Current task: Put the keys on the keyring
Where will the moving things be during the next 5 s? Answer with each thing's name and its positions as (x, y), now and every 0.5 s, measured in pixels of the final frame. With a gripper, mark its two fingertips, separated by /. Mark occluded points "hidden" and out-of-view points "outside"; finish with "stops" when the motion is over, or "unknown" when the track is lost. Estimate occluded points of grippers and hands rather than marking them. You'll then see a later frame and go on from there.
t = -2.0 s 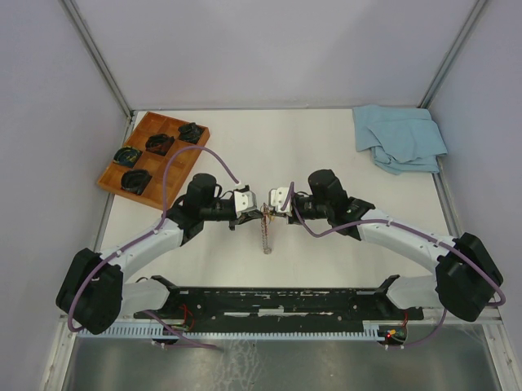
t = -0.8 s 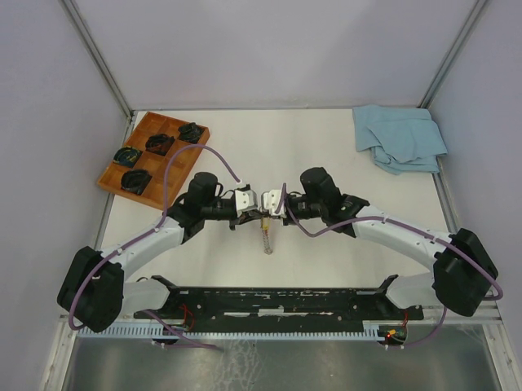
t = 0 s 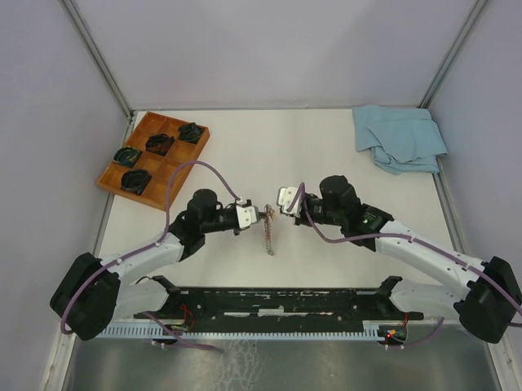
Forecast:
key with yellow tag: hidden (290, 222) hidden (275, 213) stops
robot's right gripper: (281, 209)/(281, 209) (288, 212)/(288, 212) (278, 212)/(278, 212) (273, 212)/(273, 212) (273, 214)/(273, 214) (273, 215)/(273, 215) (272, 216)/(272, 216) (272, 215)/(272, 215) (272, 216)/(272, 216) (271, 218)/(271, 218) (267, 218)/(267, 218)

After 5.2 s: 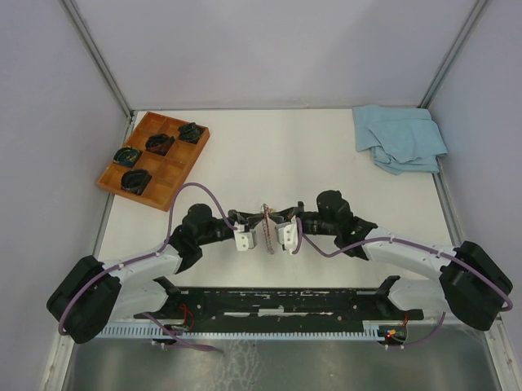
metal keyring holder with tagged keys: (268, 228) (267, 225) (267, 224) (267, 227) (267, 226) (266, 223) (267, 221) (268, 219) (269, 217) (271, 215) (270, 213)
key with yellow tag: (272, 213) (275, 213) (277, 212) (276, 213) (284, 217) (311, 239) (313, 236) (314, 231) stops
robot's left gripper: (265, 216)/(265, 216) (266, 212)/(266, 212) (266, 213)/(266, 213) (266, 215)/(266, 215) (265, 214)/(265, 214) (263, 211)/(263, 211) (263, 209)/(263, 209) (265, 206)/(265, 206) (267, 204)/(267, 204) (268, 202)/(268, 202) (268, 200)/(268, 200)
robot's right gripper: (268, 216)/(268, 216) (276, 213)/(276, 213) (276, 213)/(276, 213) (273, 215)/(273, 215) (284, 213)/(284, 213) (311, 232)/(311, 232) (318, 225)/(318, 225) (308, 215)/(317, 210) (284, 206)/(293, 197) (274, 199)/(279, 193) (273, 199)/(277, 193)

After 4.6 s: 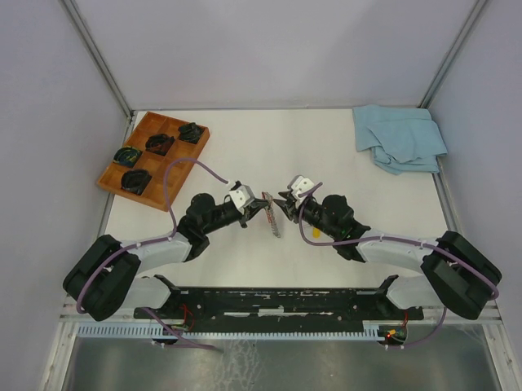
robot's left gripper: (268, 202)/(268, 202) (268, 199)/(268, 199) (268, 199)/(268, 199) (269, 199)/(269, 199) (270, 198)/(270, 198) (270, 198)/(270, 198) (270, 199)/(270, 199) (269, 200)/(269, 200) (270, 200)/(270, 200) (263, 201)/(263, 201) (263, 214)/(263, 214)
robot's right gripper: (273, 199)/(278, 193) (272, 198)/(276, 192) (271, 196)/(274, 192) (270, 195)/(274, 191) (270, 193)/(271, 191) (269, 191)/(269, 191) (268, 194)/(268, 194) (269, 197)/(269, 197) (270, 198)/(271, 197) (281, 204)/(288, 195) (311, 216)/(321, 210)

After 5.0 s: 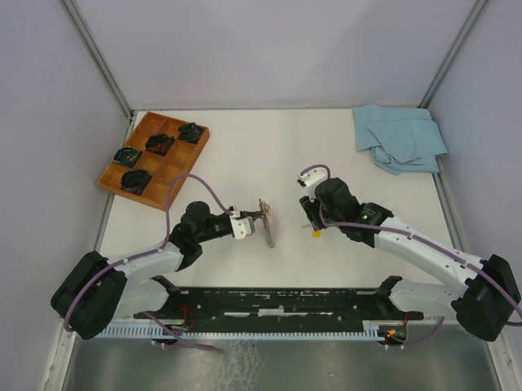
key with yellow tag: (314, 231) (314, 231) (314, 231) (314, 231) (312, 227) (309, 227) (306, 231) stops
robot's right gripper: (309, 216)/(318, 209) (317, 224)/(327, 219) (314, 224)/(324, 219) (314, 226)/(322, 222) (318, 225)/(319, 225) (313, 221)/(313, 221) (310, 229)/(310, 229) (314, 231)/(317, 230) (306, 225)/(313, 222) (309, 230)/(313, 228) (311, 231)/(313, 230)

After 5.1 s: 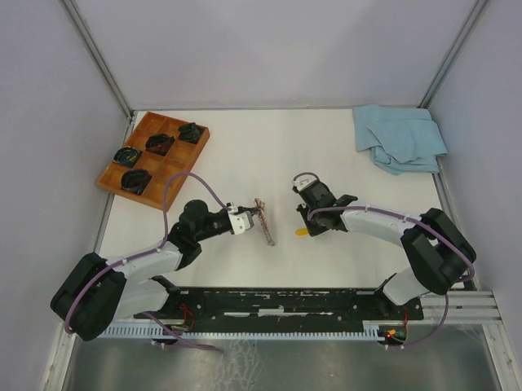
key with yellow tag: (303, 231) (304, 231) (304, 224) (301, 219) (300, 236) (302, 242) (302, 243) (303, 239) (306, 231) (300, 221) (292, 214)
robot's right gripper: (310, 230)/(312, 229) (311, 230)/(311, 230) (310, 215)/(310, 215) (304, 212)/(304, 212) (304, 233)/(304, 233) (310, 244)/(312, 242) (306, 241)/(311, 238) (309, 241)/(309, 240) (310, 230)/(310, 230) (302, 210)/(302, 210) (289, 211)/(289, 211)

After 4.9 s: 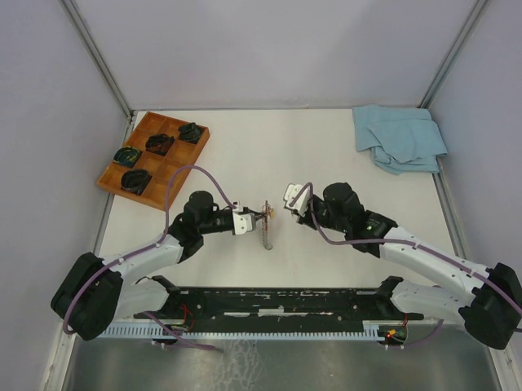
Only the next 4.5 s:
key with yellow tag: (294, 214) (282, 216) (275, 217) stops
robot's right gripper: (292, 209)/(292, 209) (282, 219)/(282, 219) (274, 215)/(274, 215) (272, 216)/(272, 216) stops

